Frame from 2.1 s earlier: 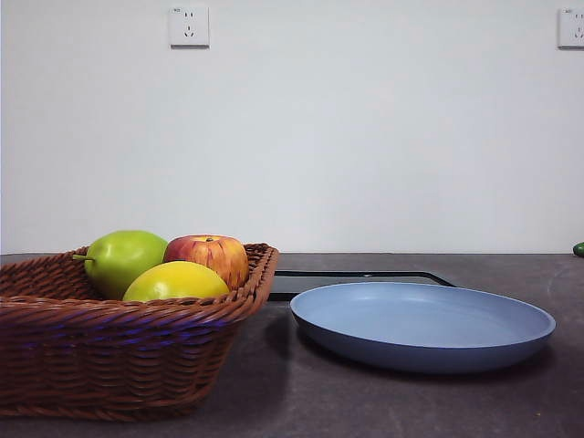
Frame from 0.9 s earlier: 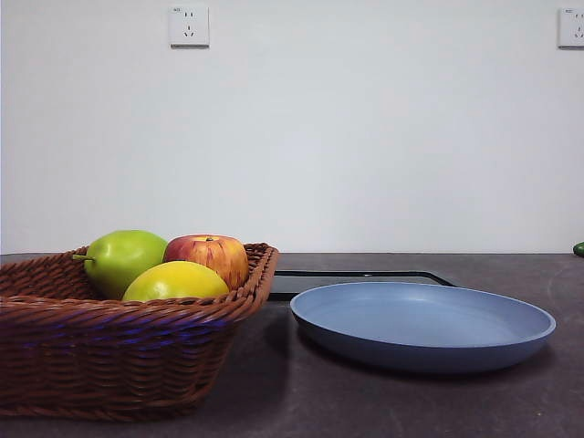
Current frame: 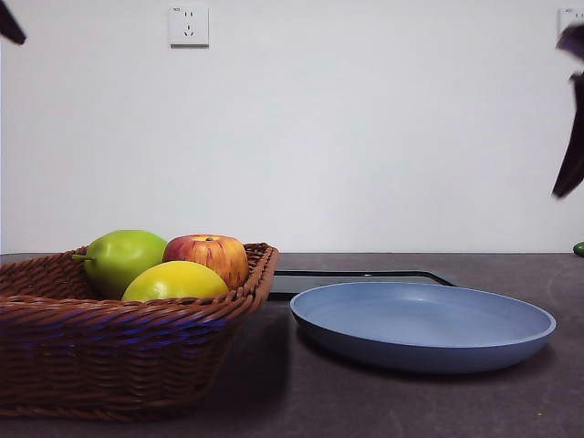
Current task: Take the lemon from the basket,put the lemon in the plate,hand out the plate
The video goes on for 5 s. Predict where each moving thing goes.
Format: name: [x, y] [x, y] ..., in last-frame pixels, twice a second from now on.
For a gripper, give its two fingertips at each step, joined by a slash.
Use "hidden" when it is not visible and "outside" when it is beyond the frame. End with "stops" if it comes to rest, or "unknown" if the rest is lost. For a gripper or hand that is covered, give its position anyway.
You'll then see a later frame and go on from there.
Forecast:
yellow lemon: [176, 294] [176, 294] [176, 294] [176, 294] [173, 295] [166, 297] [210, 173] [298, 31] [339, 99] [346, 131] [356, 147]
blue plate: [422, 327] [423, 327] [433, 318] [434, 190] [436, 178] [436, 178] [424, 175] [382, 167] [342, 162] [344, 167] [350, 175]
left gripper: [23, 41]/[69, 0] [14, 72]/[62, 15] [26, 73]/[74, 13] [126, 142]/[181, 104] [151, 256]/[213, 258] [133, 302]/[197, 314] [132, 305]/[193, 318] outside [297, 112]/[380, 112] [301, 135]/[379, 132] [268, 70]/[336, 63]
right gripper: [556, 196]/[582, 224] [512, 319]/[558, 343] [530, 315]/[539, 324] [528, 191]/[536, 200] [531, 181]/[539, 189] [531, 181]/[539, 189] [521, 180]/[529, 187] [488, 174]/[498, 182] [458, 168]/[472, 177] [459, 170]/[473, 180] [451, 175]/[463, 184]

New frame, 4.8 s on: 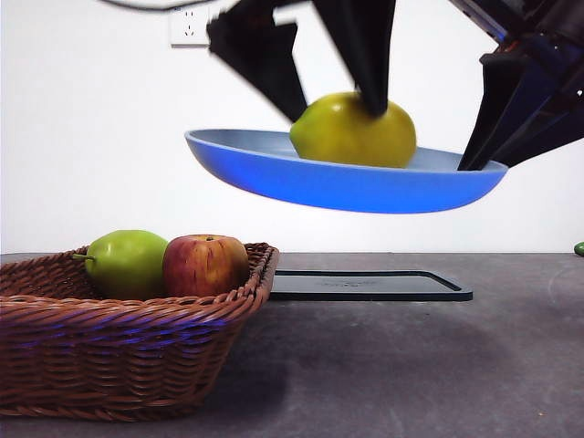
yellow lemon: [353, 134] [359, 165] [361, 235] [368, 260] stops
blue plate: [346, 171] [354, 182] [364, 239] [375, 270] stops
left gripper: [303, 126]/[377, 116] [226, 4]/[287, 0] outside outside outside outside outside outside outside outside outside
right gripper: [459, 172]/[474, 182] [441, 180]/[450, 188] [430, 238]/[437, 242] [438, 269]/[449, 276] [447, 202]/[476, 214] outside outside outside outside outside outside

